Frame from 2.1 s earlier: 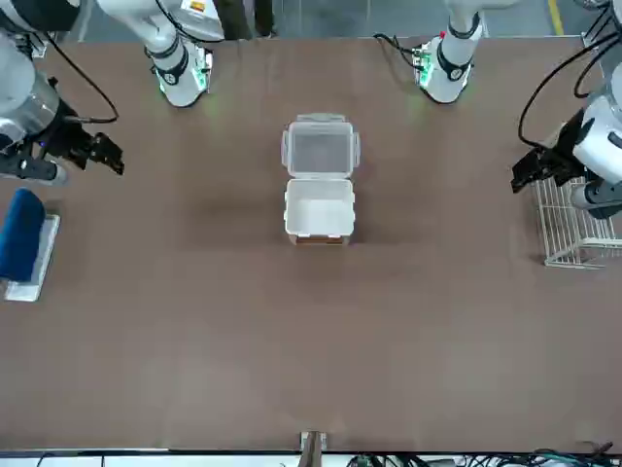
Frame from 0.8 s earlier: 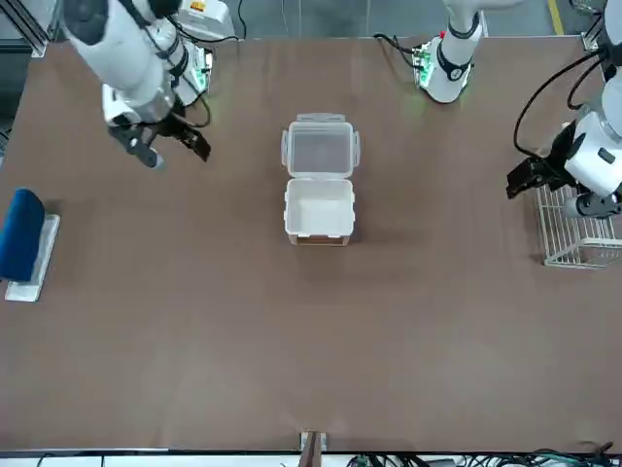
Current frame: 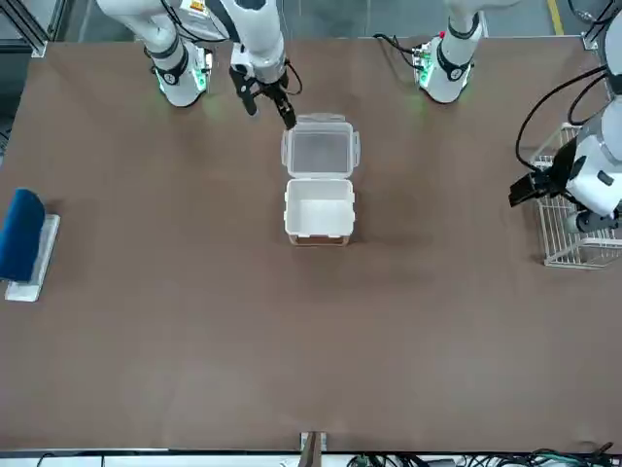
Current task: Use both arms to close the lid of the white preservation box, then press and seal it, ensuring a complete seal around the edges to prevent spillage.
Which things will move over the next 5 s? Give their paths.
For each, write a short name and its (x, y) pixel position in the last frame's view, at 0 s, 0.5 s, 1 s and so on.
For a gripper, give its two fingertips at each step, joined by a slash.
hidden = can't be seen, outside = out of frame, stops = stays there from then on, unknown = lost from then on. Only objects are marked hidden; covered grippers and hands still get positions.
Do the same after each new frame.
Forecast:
left gripper: (290, 129)/(294, 127) (314, 126)/(318, 125) (318, 127)/(323, 126) (320, 132)/(325, 130) (320, 132)/(325, 130) (318, 132)/(323, 130) (317, 130)/(322, 128) (316, 131)/(321, 129) (316, 132)/(321, 131) (316, 134)/(321, 132) (315, 139)/(320, 137)

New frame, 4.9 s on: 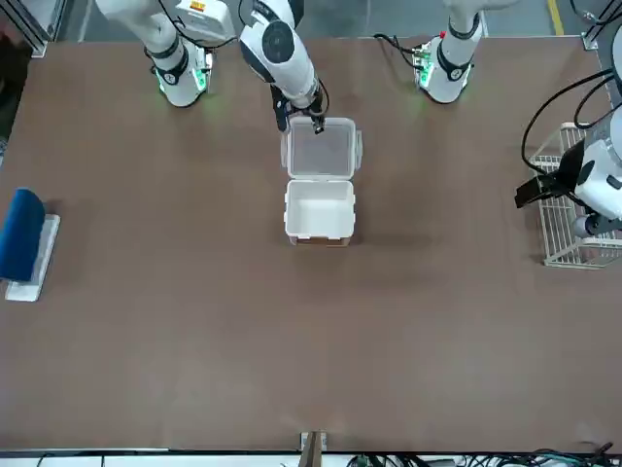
white plastic box with hinged lid: (321, 182) (320, 189) (320, 197) (320, 203) (320, 207) stops
left gripper: (317, 134)/(322, 132) (309, 157)/(314, 154) (302, 179)/(307, 176) (292, 201)/(297, 198) (279, 222)/(284, 220) (277, 233)/(281, 232) (290, 231)/(295, 230) (303, 228)/(308, 227) (311, 226)/(315, 224) (316, 223)/(321, 221) (321, 219)/(326, 217)
right gripper: (515, 201)/(517, 207) (515, 201)/(517, 207) (516, 201)/(518, 207) (517, 202)/(519, 208) (518, 203)/(521, 209) (503, 207)/(506, 212) (463, 212)/(466, 217) (423, 218)/(426, 223) (395, 214)/(398, 218) (373, 209)/(376, 214) (366, 211)/(369, 216)

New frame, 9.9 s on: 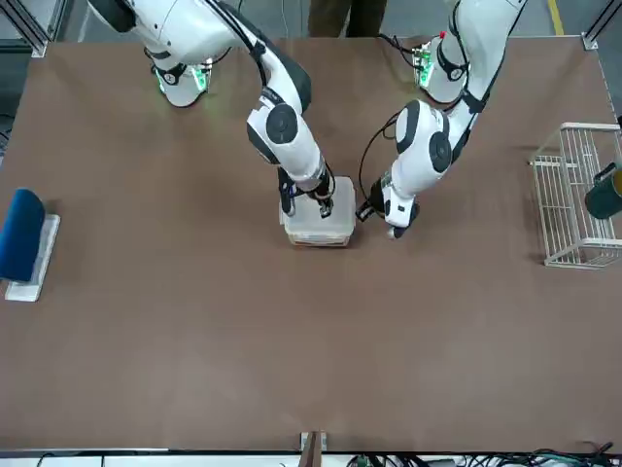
left gripper: (324, 218)/(328, 216) (323, 219)/(328, 217) (323, 219)/(328, 217) (323, 219)/(328, 217) (320, 222)/(325, 220) (306, 229)/(311, 228) (277, 240)/(282, 237) (260, 240)/(264, 237) (261, 226)/(262, 222) (264, 216)/(264, 212) (271, 213)/(271, 209)
right gripper: (356, 214)/(359, 218) (355, 215)/(358, 219) (354, 215)/(357, 219) (354, 216)/(357, 220) (359, 217)/(362, 221) (357, 215)/(360, 220) (340, 207)/(343, 212) (321, 202)/(324, 207) (300, 202)/(304, 207) (287, 202)/(291, 207) (287, 202)/(291, 207)

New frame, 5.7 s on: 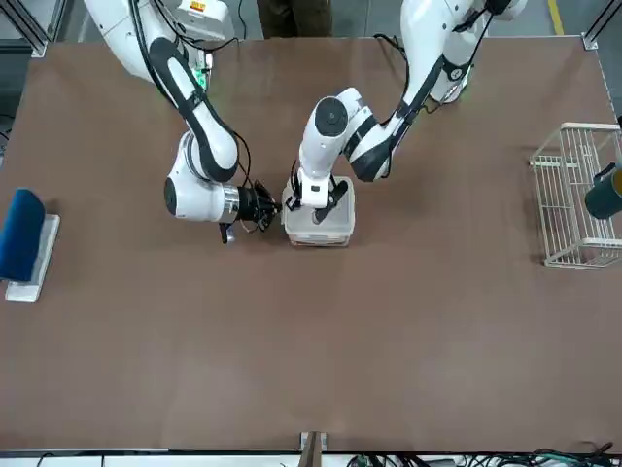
left gripper: (281, 209)/(281, 205) (282, 209)/(282, 205) (283, 209)/(283, 205) (285, 209)/(285, 205) (280, 212)/(280, 208) (274, 214)/(274, 211) (276, 227)/(276, 223) (289, 254)/(287, 250) (300, 265)/(297, 261) (312, 253)/(308, 250) (322, 246)/(319, 244)
right gripper: (286, 203)/(290, 208) (286, 205)/(290, 209) (286, 206)/(290, 211) (286, 207)/(290, 212) (297, 214)/(301, 219) (308, 221)/(312, 226) (321, 221)/(324, 226) (335, 211)/(338, 216) (342, 205)/(346, 210) (338, 203)/(342, 208) (333, 201)/(337, 206)

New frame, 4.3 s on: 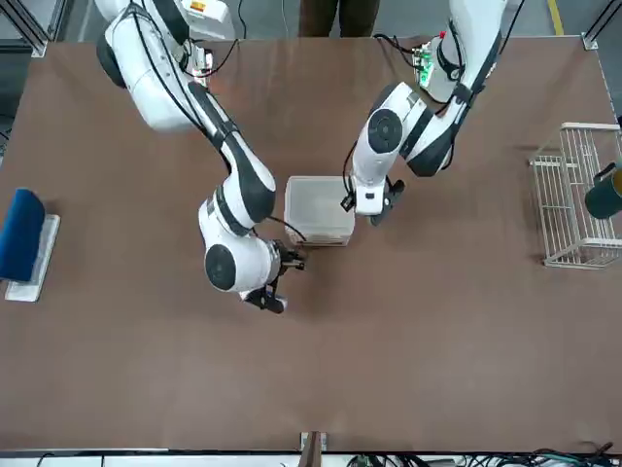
left gripper: (305, 258)/(301, 254) (323, 246)/(319, 244) (322, 246)/(318, 244) (322, 246)/(318, 244) (323, 246)/(319, 244) (323, 245)/(319, 243) (324, 245)/(320, 243) (326, 244)/(322, 242) (327, 243)/(323, 241) (327, 243)/(323, 241) (322, 249)/(319, 246)

